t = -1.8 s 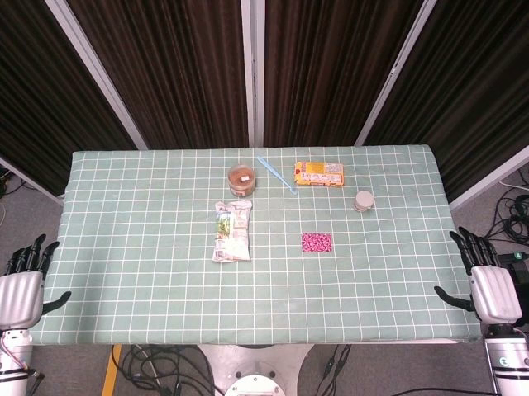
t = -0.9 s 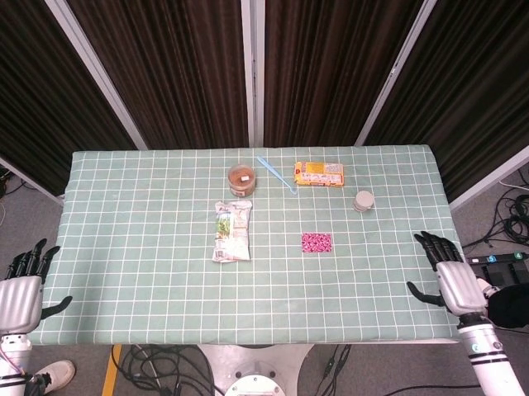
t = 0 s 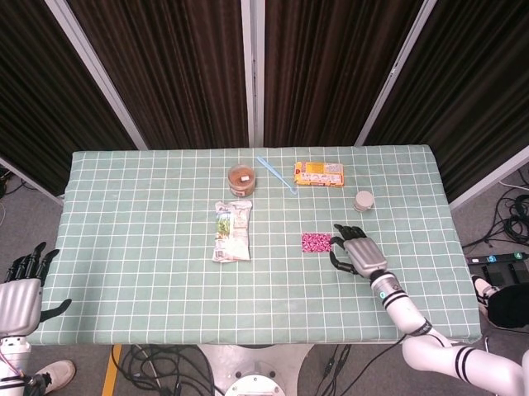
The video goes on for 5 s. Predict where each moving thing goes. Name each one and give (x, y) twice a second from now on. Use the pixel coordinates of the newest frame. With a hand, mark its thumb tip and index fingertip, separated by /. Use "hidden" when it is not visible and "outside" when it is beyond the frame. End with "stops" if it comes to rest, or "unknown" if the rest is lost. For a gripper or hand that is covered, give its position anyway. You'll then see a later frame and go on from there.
pink patterned playing card: (317, 243) (317, 243) (314, 243) (309, 258) (309, 258) (309, 260) (309, 261) (308, 262) (306, 267) stops
right robot hand: (331, 252)/(331, 242) (321, 248)/(322, 240) (315, 248)/(316, 240) (307, 271)/(308, 263) (312, 261)/(312, 252) (306, 262)/(308, 252) (308, 261)/(309, 252) (309, 260)/(310, 251) (308, 263)/(309, 255) (304, 262)/(306, 253) (296, 257)/(298, 249)

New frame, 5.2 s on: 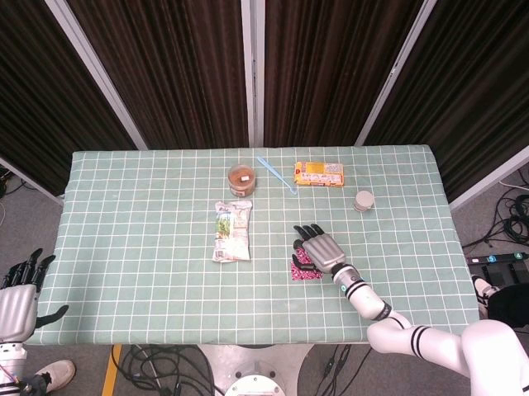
pink patterned playing card: (311, 251) (319, 256) (334, 264) (346, 273) stops
pink patterned playing card: (317, 243) (317, 241) (319, 239) (319, 239) (319, 239) (319, 239) (319, 239) (318, 239) (320, 245) (315, 262) (310, 273)
right robot hand: (293, 255)/(295, 247) (302, 258)/(304, 251) (317, 267)/(318, 259) (328, 274)/(330, 263) (325, 260)/(330, 235) (330, 249)/(317, 224) (324, 251)/(312, 227) (322, 249)/(312, 228) (322, 255)/(315, 234) (316, 273)/(313, 251) (309, 283)/(312, 263)

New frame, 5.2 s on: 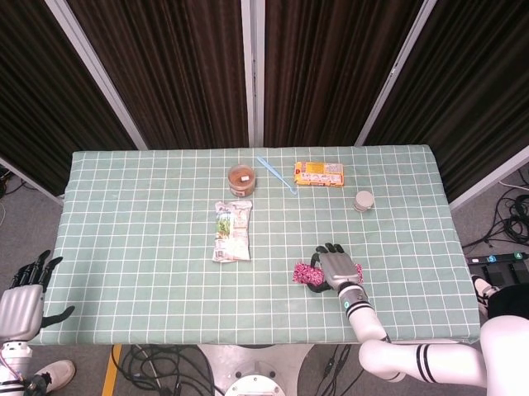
pink patterned playing card: (346, 273) (346, 273) (346, 273) (346, 273) (346, 273) (346, 273) (346, 273) (347, 271) (330, 271) (312, 273) (308, 274)
right robot hand: (308, 284)/(312, 265) (307, 280)/(309, 261) (307, 282)/(310, 262) (309, 284)/(312, 262) (325, 282)/(326, 258) (343, 285)/(346, 261) (341, 284)/(345, 262) (342, 281)/(347, 261) (325, 278)/(331, 260) (308, 281)/(313, 262) (303, 283)/(308, 262)

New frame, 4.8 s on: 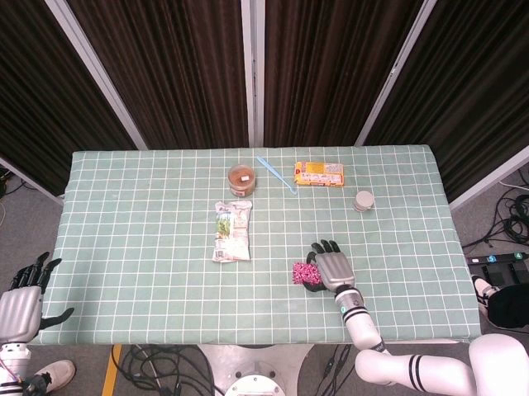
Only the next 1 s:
right robot hand: (303, 282)/(308, 262) (303, 285)/(308, 262) (318, 271)/(322, 242)

